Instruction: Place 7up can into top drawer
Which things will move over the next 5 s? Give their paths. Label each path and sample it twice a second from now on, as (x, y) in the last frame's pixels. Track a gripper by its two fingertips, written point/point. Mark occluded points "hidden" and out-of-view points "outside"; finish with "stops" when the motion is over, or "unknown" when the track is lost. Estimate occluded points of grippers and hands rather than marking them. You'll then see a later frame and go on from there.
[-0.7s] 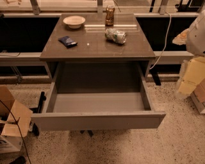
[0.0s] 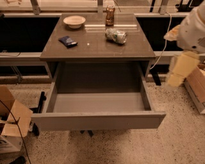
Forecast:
robot gripper: (170, 87)/(165, 37) (155, 70)/(154, 25) (141, 54)/(143, 13) (135, 56)/(139, 18) (123, 54)/(132, 20) (119, 47)/(130, 19) (118, 46)/(130, 19) (115, 48)/(128, 22) (111, 47)/(127, 25) (111, 44)/(130, 25) (112, 40)/(125, 28)

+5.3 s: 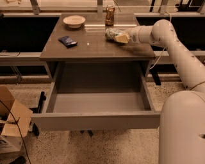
silver-green 7up can: (116, 36) (115, 35) (112, 33) (110, 35) (110, 45) (109, 55) (111, 69) (111, 77) (111, 81) (113, 90) (115, 98)
robot gripper: (112, 37)/(119, 31) (112, 37)/(118, 31) (110, 36)/(115, 29) (110, 38)/(114, 30) (110, 49)/(113, 40) (110, 59)/(112, 49) (111, 73)/(113, 62) (111, 81)/(113, 72) (110, 84)/(114, 76) (111, 90)/(119, 77) (112, 95)/(123, 78)

